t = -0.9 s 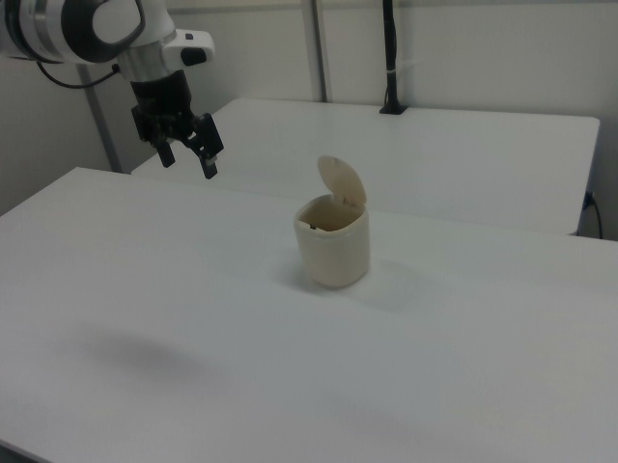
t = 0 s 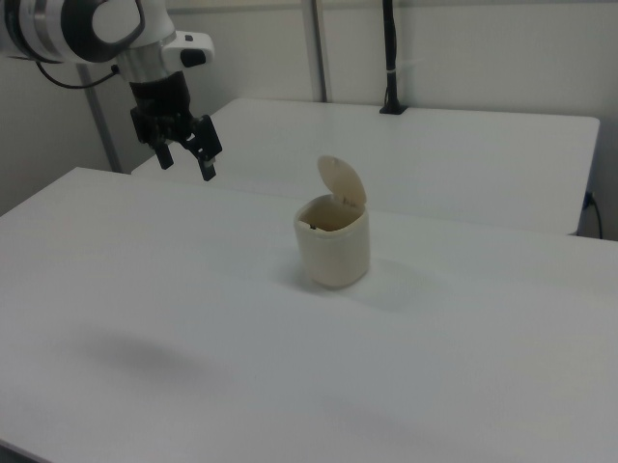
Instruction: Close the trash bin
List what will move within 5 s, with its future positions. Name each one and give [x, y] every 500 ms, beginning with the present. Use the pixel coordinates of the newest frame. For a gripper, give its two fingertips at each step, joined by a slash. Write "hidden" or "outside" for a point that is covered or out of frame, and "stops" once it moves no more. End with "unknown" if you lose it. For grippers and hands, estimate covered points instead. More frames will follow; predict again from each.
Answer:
cream trash bin lid: [342, 181] [342, 181] [342, 181] [342, 181] [342, 181] [342, 182] [343, 183] [338, 190] [335, 198] [332, 207] [330, 212]
gripper: [210, 177]/[172, 167] [210, 178]/[173, 166] [228, 165]/[204, 147] [284, 114]/[282, 109] [337, 123]/[337, 122] [340, 144]/[340, 143] [340, 160]/[340, 160] [331, 169]/[331, 169] [316, 198]/[316, 198] [311, 212]/[311, 212] [311, 199]/[311, 199]

